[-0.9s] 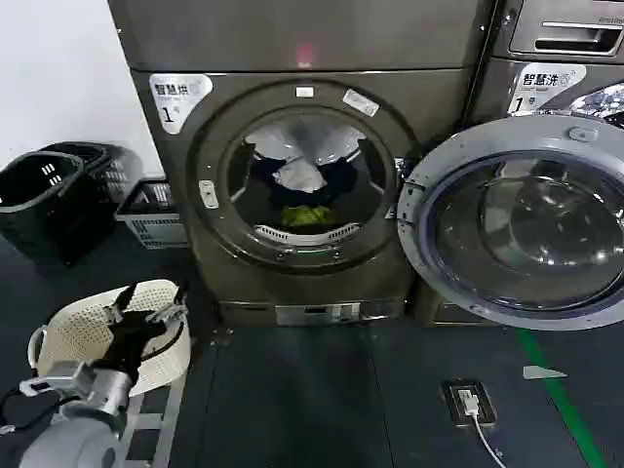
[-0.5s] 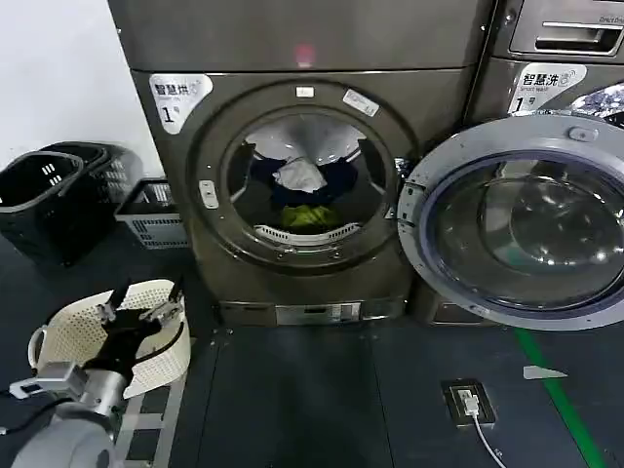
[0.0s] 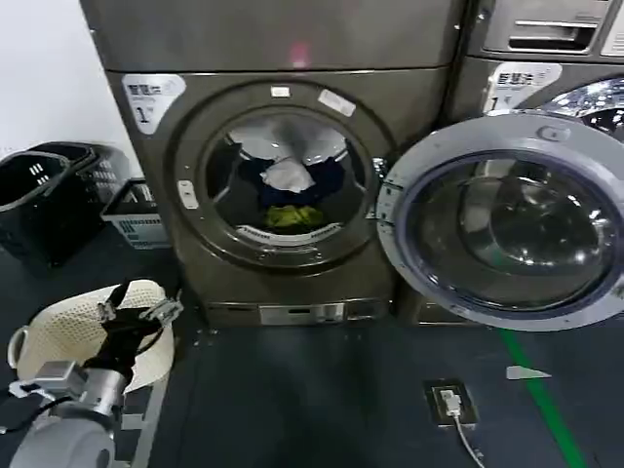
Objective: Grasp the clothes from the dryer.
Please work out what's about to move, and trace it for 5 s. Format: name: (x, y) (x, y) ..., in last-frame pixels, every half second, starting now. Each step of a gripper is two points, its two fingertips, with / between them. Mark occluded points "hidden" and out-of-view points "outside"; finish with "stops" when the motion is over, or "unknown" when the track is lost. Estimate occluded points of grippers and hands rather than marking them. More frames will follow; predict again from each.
yellow-green cloth: (293, 216) (278, 216) (262, 217) (258, 222) (260, 230) (260, 241) (259, 249) stops
black two-finger gripper: (128, 280)/(180, 279) (129, 280)/(183, 277) (133, 279)/(186, 275) (139, 277)/(191, 273) (140, 277)/(192, 274) (140, 276)/(192, 274) (152, 265)/(200, 264) (178, 239)/(217, 238) (209, 208)/(240, 208) (238, 188)/(263, 192) (256, 204)/(272, 218)

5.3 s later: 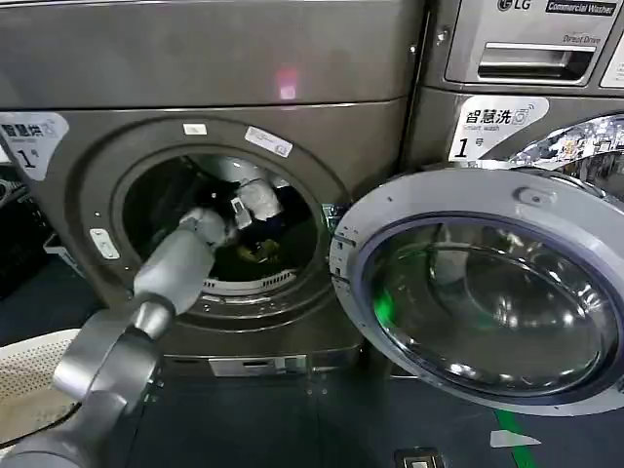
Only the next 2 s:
yellow-green cloth: (259, 252) (259, 252) (262, 251) (283, 222) (248, 198)
black two-finger gripper: (264, 224)/(270, 250) (260, 235)/(259, 258) (261, 242)/(262, 250) (267, 206)/(271, 210) (233, 192)/(238, 193)

